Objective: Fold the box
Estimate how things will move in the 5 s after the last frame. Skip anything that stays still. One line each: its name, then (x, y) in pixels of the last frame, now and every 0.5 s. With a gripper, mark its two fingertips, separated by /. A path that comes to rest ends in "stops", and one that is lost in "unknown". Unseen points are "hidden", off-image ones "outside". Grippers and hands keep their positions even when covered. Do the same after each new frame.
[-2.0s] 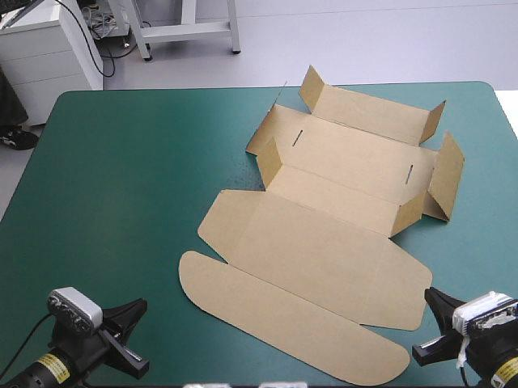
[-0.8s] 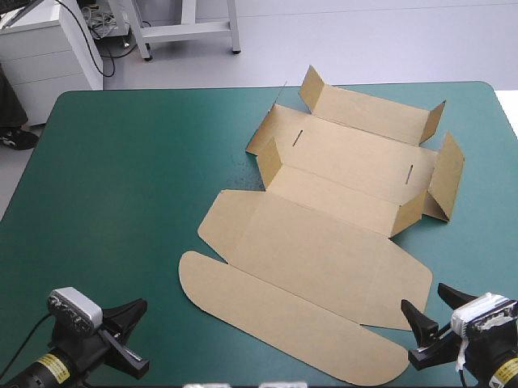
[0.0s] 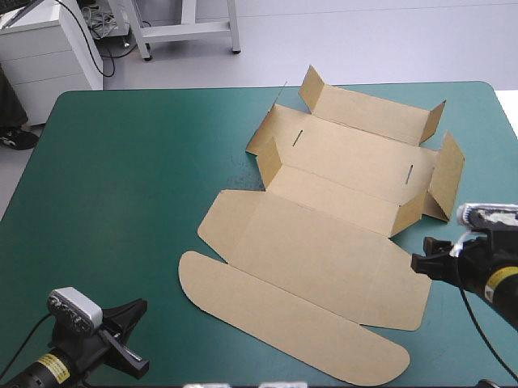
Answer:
brown cardboard box: (328, 227) (328, 227) (328, 227) (332, 232) (330, 235) (306, 236) (275, 266) (268, 275) stops
right gripper: (427, 239)/(469, 240) (410, 200)/(449, 200) (416, 211)/(437, 213) (413, 210)/(425, 212) (399, 201)/(404, 202) (348, 169)/(352, 167) (300, 187)/(303, 184) (283, 193)/(285, 189) (279, 195)/(280, 186) (281, 175)/(288, 155) (323, 141)/(342, 117)

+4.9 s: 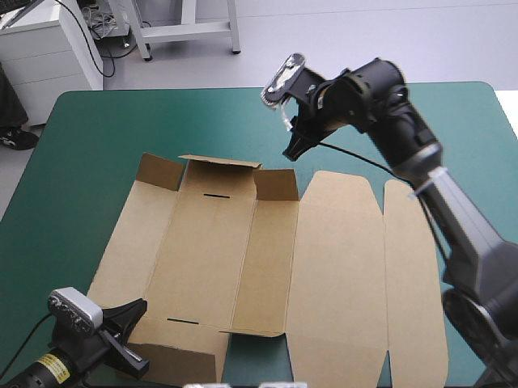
left gripper: (142, 300)/(146, 304) (142, 300)/(146, 304) (142, 300)/(146, 304) (141, 301)/(149, 307) (136, 304)/(154, 316) (135, 290)/(158, 307) (121, 237)/(152, 251) (102, 215)/(125, 230) (87, 222)/(87, 244) (94, 234)/(91, 252) (108, 248)/(105, 258)
right gripper: (299, 137)/(314, 114) (388, 152)/(419, 125) (409, 243)/(441, 224) (420, 299)/(453, 286) (419, 300)/(451, 287) (417, 305)/(449, 291) (416, 308)/(448, 293) stops

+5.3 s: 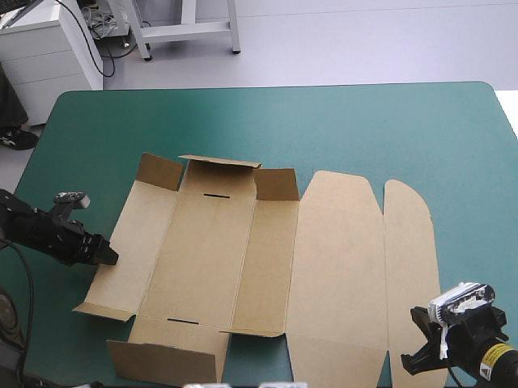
brown cardboard box: (267, 276) (271, 276) (275, 276) (285, 271) (297, 265) (261, 265) (254, 268) (254, 261) stops
left gripper: (116, 256)/(113, 261) (132, 256)/(130, 261) (149, 255)/(147, 260) (177, 214)/(175, 219) (207, 164)/(207, 169) (231, 148)/(231, 153) (239, 160)/(238, 164) (242, 152)/(242, 158) (240, 151)/(239, 157) (237, 152)/(236, 158) (236, 159)/(236, 165)
right gripper: (413, 310)/(447, 295) (413, 309)/(447, 295) (413, 309)/(447, 294) (413, 309)/(447, 294) (413, 309)/(447, 294) (412, 307)/(446, 293) (411, 305)/(445, 291) (411, 305)/(445, 291) (408, 306)/(439, 293) (403, 308)/(433, 295) (402, 298)/(433, 286)

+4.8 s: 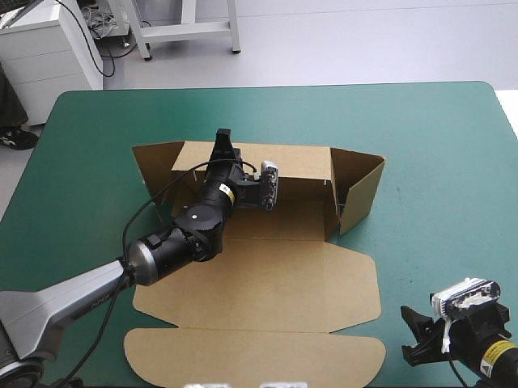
right gripper: (403, 308)/(432, 295) (401, 285)/(433, 275) (387, 226)/(420, 217) (367, 159)/(392, 152) (354, 146)/(374, 139) (352, 165)/(364, 162) (342, 188)/(351, 185) (329, 209)/(336, 207) (312, 204)/(319, 202) (304, 202)/(314, 199) (301, 199)/(316, 196)

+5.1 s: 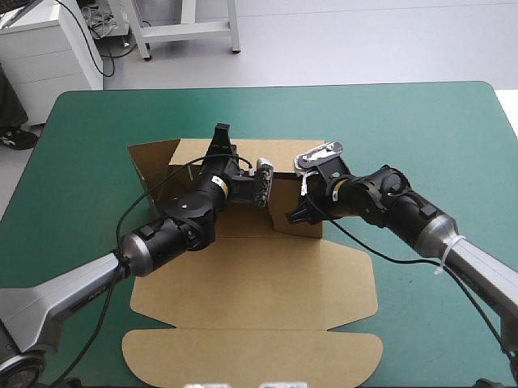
brown cardboard box: (246, 264) (244, 263) (246, 259) (251, 253) (263, 250) (284, 256) (310, 259) (308, 245) (309, 260) (310, 272) (310, 274)
left gripper: (234, 151)/(233, 157) (232, 151)/(231, 157) (232, 154)/(231, 162) (236, 159)/(238, 185) (215, 153)/(227, 195) (161, 154)/(182, 183) (125, 198)/(131, 202) (87, 242)/(93, 245) (92, 263)/(99, 265) (86, 274)/(92, 276) (84, 276)/(91, 278)
right gripper: (301, 199)/(316, 195) (307, 196)/(324, 193) (312, 192)/(318, 191) (312, 186)/(318, 185) (323, 182)/(329, 181) (343, 180)/(348, 179) (366, 172)/(372, 171) (343, 155)/(349, 154) (344, 166)/(350, 165) (344, 189)/(357, 184) (353, 164)/(371, 156)

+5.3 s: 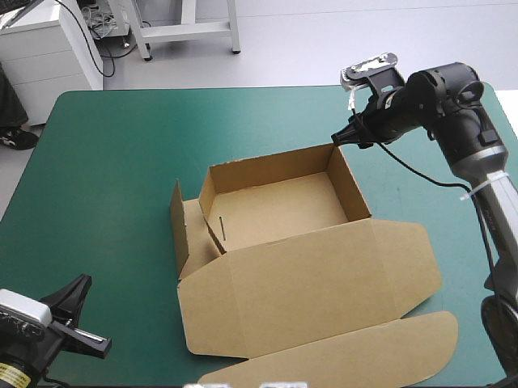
brown cardboard box: (310, 274) (310, 274) (310, 274) (319, 276) (345, 239) (346, 236) stops
left gripper: (84, 276)/(91, 278) (84, 276)/(91, 278) (84, 276)/(91, 278) (84, 276)/(91, 278) (75, 278)/(107, 289) (89, 251)/(124, 261) (106, 213)/(143, 221) (141, 198)/(160, 203) (173, 203)/(174, 208) (187, 197)/(187, 202) (193, 194)/(194, 199)
right gripper: (359, 145)/(380, 137) (343, 160)/(364, 153) (334, 185)/(353, 177) (344, 178)/(348, 177) (394, 135)/(399, 132) (400, 133)/(405, 131) stops

